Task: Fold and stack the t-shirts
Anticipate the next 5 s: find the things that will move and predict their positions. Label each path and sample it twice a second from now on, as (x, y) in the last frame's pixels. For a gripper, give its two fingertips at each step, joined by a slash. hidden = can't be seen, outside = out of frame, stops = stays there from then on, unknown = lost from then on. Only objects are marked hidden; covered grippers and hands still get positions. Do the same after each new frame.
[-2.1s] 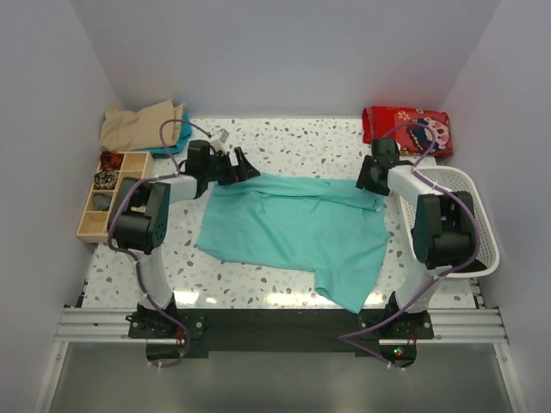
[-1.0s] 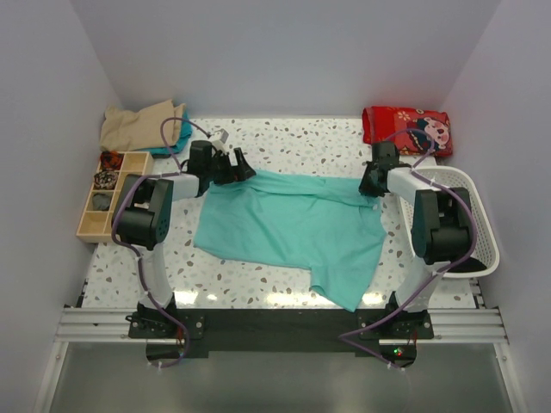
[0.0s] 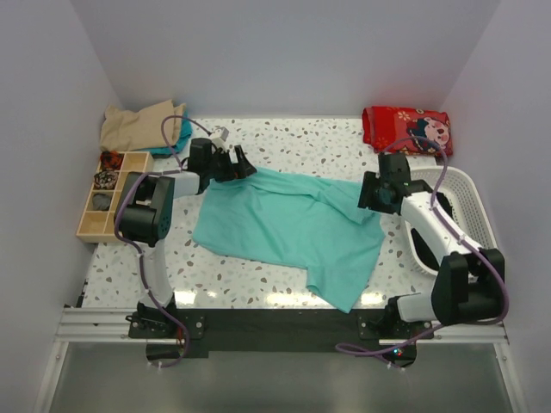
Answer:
robot's right gripper: (360, 205)/(375, 208) (352, 200)/(363, 202) (346, 196)/(356, 198) (346, 201)/(355, 203) (346, 200)/(358, 202) (350, 198)/(362, 200) (348, 203)/(361, 205) (354, 206)/(354, 206) (339, 210)/(339, 210) (340, 231)/(355, 231) (343, 205)/(357, 206)

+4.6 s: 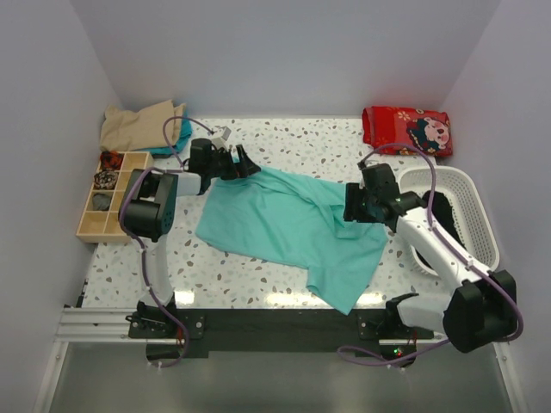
robot's left gripper: (243, 171)/(260, 170) (243, 171)/(260, 170) (243, 171)/(260, 170) (244, 171)/(260, 170) (245, 171)/(261, 170) (245, 171)/(261, 170) (245, 171)/(261, 170) (245, 171)/(262, 169) (246, 170)/(262, 169) (239, 173)/(257, 171) (222, 181)/(245, 178)
robot's right gripper: (345, 215)/(361, 216) (341, 201)/(355, 202) (335, 191)/(350, 192) (341, 210)/(355, 211) (330, 222)/(343, 223) (322, 226)/(335, 226) (342, 210)/(358, 210) (341, 222)/(355, 222) (330, 229)/(343, 229) (334, 214)/(350, 215) (336, 200)/(351, 202)

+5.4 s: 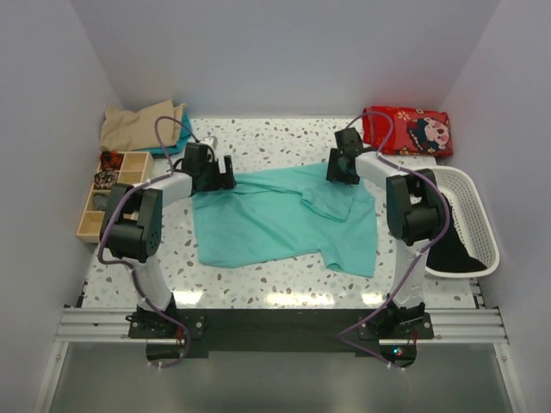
robot's left gripper: (210, 186)/(235, 183) (212, 189)/(236, 186) (220, 192)/(242, 188) (213, 201)/(237, 197) (213, 209)/(236, 205) (226, 193)/(248, 191) (226, 199)/(251, 202) (225, 201)/(240, 203) (236, 203)/(236, 203) (238, 209)/(238, 209) (227, 218)/(241, 220)
robot's right gripper: (332, 180)/(347, 182) (332, 179)/(347, 181) (331, 179)/(346, 181) (331, 173)/(345, 176) (332, 180)/(348, 182) (289, 189)/(304, 187) (292, 191)/(307, 189) (295, 192)/(311, 189) (297, 194)/(313, 191) (297, 189)/(313, 187) (303, 192)/(319, 190)

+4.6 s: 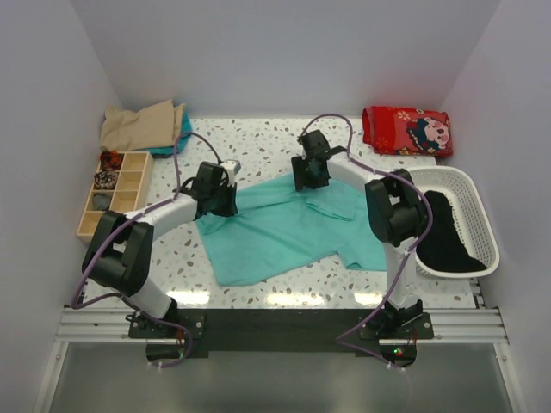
turquoise t-shirt: (294, 223) (294, 225) (294, 225) (290, 212) (286, 202) stops
robot's left gripper: (236, 211)/(236, 211) (220, 218)/(245, 223) (212, 209)/(239, 211) (215, 202)/(240, 202) (210, 177)/(234, 176) (198, 188)/(224, 185) (191, 239)/(216, 231) (190, 244)/(214, 234) (203, 243)/(214, 238) (208, 245)/(208, 245) (198, 242)/(209, 237)
robot's right gripper: (298, 189)/(313, 187) (304, 187)/(320, 184) (309, 179)/(325, 177) (333, 180)/(349, 182) (327, 172)/(343, 173) (347, 175)/(366, 178) (356, 232)/(374, 238) (356, 261)/(371, 269) (357, 261)/(360, 263) (360, 255)/(360, 255) (361, 243)/(362, 243)

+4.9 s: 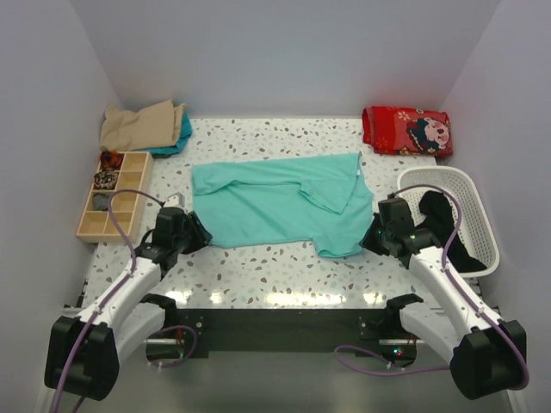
turquoise t-shirt: (285, 202) (285, 202) (285, 202) (285, 202) (285, 202) (285, 201) (284, 196) (283, 191) stops
robot's left gripper: (200, 240)/(210, 236) (192, 246)/(203, 242) (199, 241)/(199, 241) (190, 243)/(203, 237) (200, 238)/(200, 238) (199, 221)/(199, 221) (201, 214)/(201, 214) (203, 200)/(203, 200) (197, 195)/(205, 193) (187, 182)/(213, 175) (218, 200)/(240, 195)
robot's right gripper: (362, 243)/(362, 243) (361, 245)/(362, 245) (361, 247)/(362, 247) (361, 247)/(362, 248) (361, 248)/(361, 248) (360, 229)/(361, 229) (360, 201)/(360, 201) (353, 177)/(354, 177) (346, 163)/(350, 164) (342, 149)/(356, 153) (320, 191)/(333, 192)

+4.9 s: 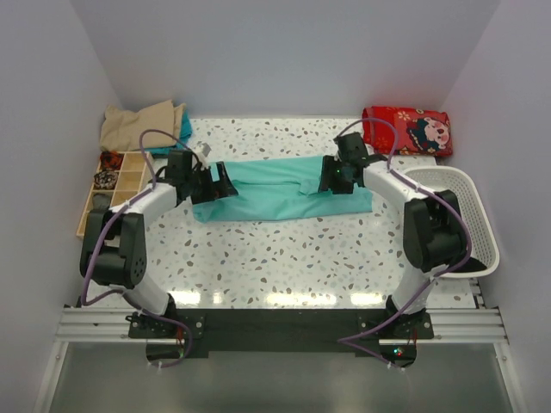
robot's left gripper: (215, 198)/(237, 193) (224, 205)/(245, 200) (216, 201)/(240, 197) (207, 200)/(232, 196) (194, 225)/(220, 216) (198, 216)/(215, 210) (206, 219)/(211, 217) (206, 212)/(206, 212) (196, 216)/(196, 216) (170, 217)/(199, 213) (195, 182)/(222, 179)
robot's right gripper: (320, 190)/(333, 192) (316, 192)/(329, 193) (305, 164)/(317, 166) (304, 154)/(318, 156) (275, 184)/(288, 183) (276, 192)/(288, 191) (277, 194)/(289, 193) (278, 201)/(289, 200) (279, 201)/(289, 200) (279, 201)/(290, 200) (298, 188)/(313, 187)

